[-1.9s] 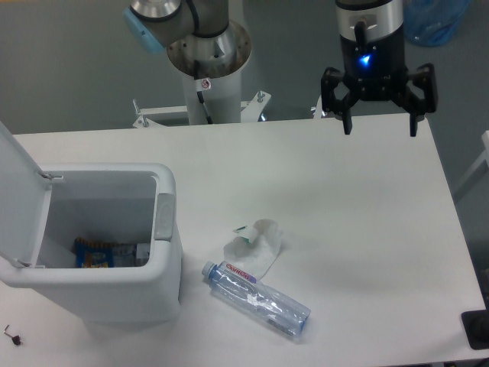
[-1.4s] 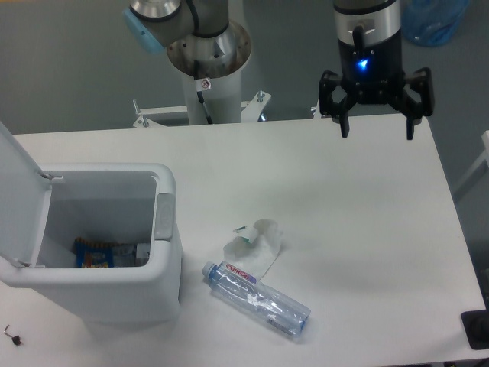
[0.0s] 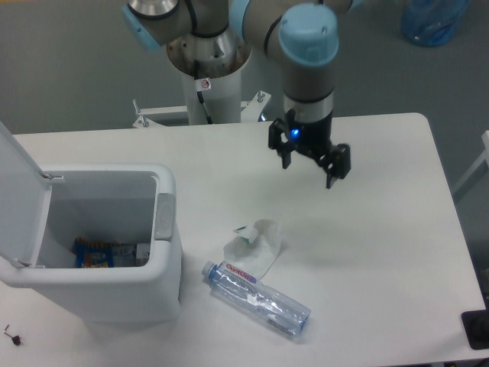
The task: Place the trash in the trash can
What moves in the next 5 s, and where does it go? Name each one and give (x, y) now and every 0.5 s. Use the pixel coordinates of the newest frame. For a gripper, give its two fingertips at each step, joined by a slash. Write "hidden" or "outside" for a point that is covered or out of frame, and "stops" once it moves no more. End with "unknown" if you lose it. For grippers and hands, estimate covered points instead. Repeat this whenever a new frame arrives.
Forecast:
crumpled white plastic wrapper: (254, 248) (254, 248) (254, 248) (254, 248) (255, 248) (253, 249) (256, 249) (269, 246) (282, 244) (198, 220) (122, 204)
gripper: (328, 183)/(288, 165) (300, 211)/(260, 197) (293, 217)/(252, 210) (293, 224)/(253, 222) (288, 227)/(250, 226) (277, 226)/(260, 226) (271, 227)/(271, 227) (294, 220)/(294, 220) (305, 215)/(305, 215) (268, 181)/(268, 181) (157, 184)/(157, 184)

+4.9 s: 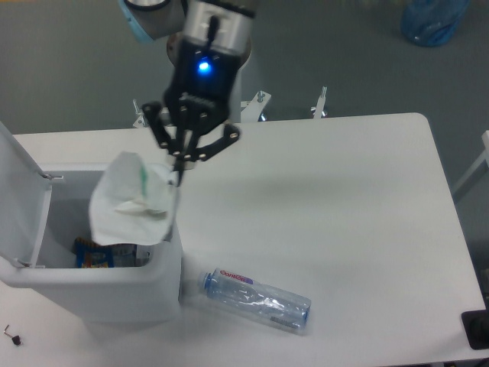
crumpled white plastic wrapper: (133, 202) (83, 209) (114, 252) stops
gripper: (175, 181)/(175, 181) (122, 194)/(122, 194) (149, 201)/(95, 176) (228, 201)/(170, 189) (327, 222)/(282, 228) (358, 228)/(320, 247) (334, 244)/(299, 267) (325, 265)/(294, 292) (317, 288)/(288, 319) (315, 295)/(289, 327) (313, 298)/(288, 329)

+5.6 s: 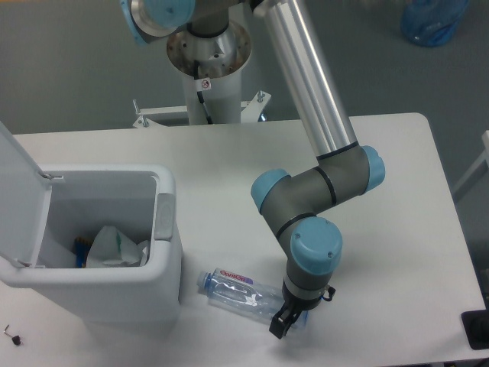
clear plastic water bottle: (254, 299) (256, 294) (259, 290) (262, 287) (265, 285) (270, 282) (288, 277) (285, 261) (262, 239) (183, 229) (101, 238)
gripper: (308, 300)/(283, 332) (303, 305)/(282, 331) (301, 306)/(282, 329) (300, 307)/(283, 328) (304, 304)/(288, 325) (306, 305)/(291, 324) (324, 300)/(305, 321) (345, 289)/(313, 308) (289, 257)/(247, 273) (219, 246)/(172, 257) (99, 271)/(50, 276)

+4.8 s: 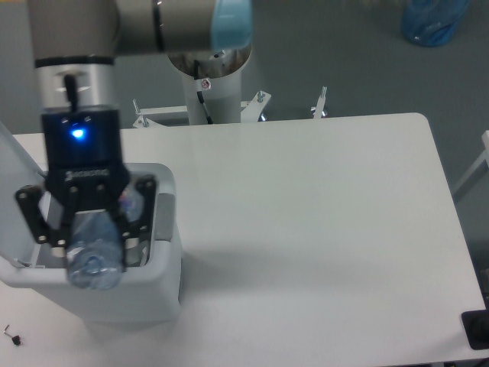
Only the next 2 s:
clear plastic water bottle: (104, 237) (96, 239) (114, 259) (121, 258) (121, 258)
gripper: (128, 266)/(79, 272) (105, 268)/(31, 275) (198, 260)/(128, 273) (327, 212)/(266, 225) (371, 151)/(314, 155)

